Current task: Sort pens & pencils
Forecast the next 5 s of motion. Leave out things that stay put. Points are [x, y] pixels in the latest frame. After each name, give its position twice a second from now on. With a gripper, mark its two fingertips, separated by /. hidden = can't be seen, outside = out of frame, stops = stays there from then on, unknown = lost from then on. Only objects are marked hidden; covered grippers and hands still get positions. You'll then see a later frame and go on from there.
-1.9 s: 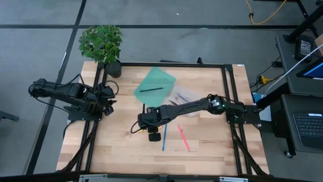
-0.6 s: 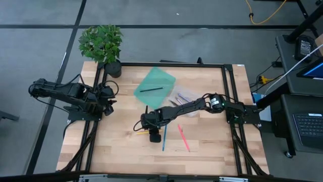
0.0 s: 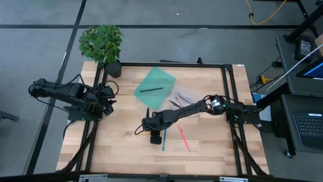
robot's right gripper: [153, 133]/[153, 129] [155, 131]/[155, 127] [155, 129]/[155, 129] [155, 129]/[155, 129] [154, 129]/[154, 129] [154, 131]/[154, 129] [154, 131]/[154, 129] [155, 132]/[155, 130] [157, 132]/[157, 131] stops

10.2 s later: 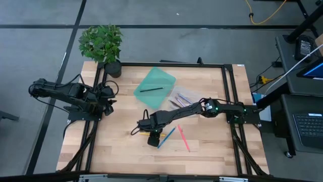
yellow pencil: [152, 134] [153, 133] [155, 131] hidden hidden hidden hidden hidden hidden hidden [153, 125]
robot's right gripper: [156, 135]/[157, 131] [157, 132]/[158, 129] [158, 129]/[159, 125] [159, 126]/[159, 126] [159, 123]/[159, 123] [159, 124]/[159, 123] [158, 125]/[159, 123] [158, 125]/[158, 123] stops

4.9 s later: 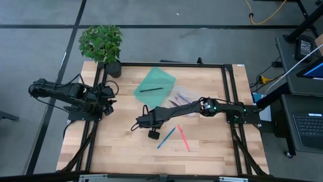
yellow pencil: [153, 125] [153, 125] [153, 124] hidden [147, 98] stops
robot's right gripper: [156, 125]/[156, 125] [156, 124]/[156, 124] [156, 123]/[156, 123] [157, 110]/[157, 110] [156, 84]/[156, 84] [155, 87]/[155, 87] [157, 121]/[157, 121] [176, 132]/[176, 131] [184, 137]/[184, 137] [182, 143]/[182, 143] [173, 145]/[174, 144]

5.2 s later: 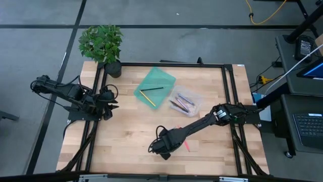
robot's right gripper: [173, 146]/[175, 144] [186, 145]/[190, 141] [181, 145]/[186, 140] [183, 144]/[188, 139] [182, 145]/[187, 141] [182, 144]/[187, 140] [181, 143]/[186, 139] [181, 143]/[185, 138] [181, 143]/[185, 138] [182, 144]/[187, 139] [178, 142]/[183, 137]

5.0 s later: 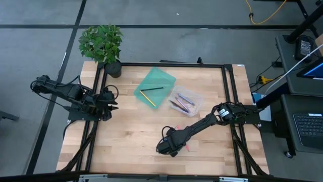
pink pencil: [182, 139] hidden hidden hidden hidden [166, 138] stops
robot's right gripper: [178, 142]/[183, 137] [175, 143]/[179, 139] [173, 145]/[176, 142] [174, 144]/[175, 143] [172, 143]/[173, 143] [167, 140]/[167, 140] [165, 140]/[166, 140] [163, 143]/[166, 140] [163, 142]/[166, 139] [164, 141]/[166, 139] [165, 140]/[166, 139]

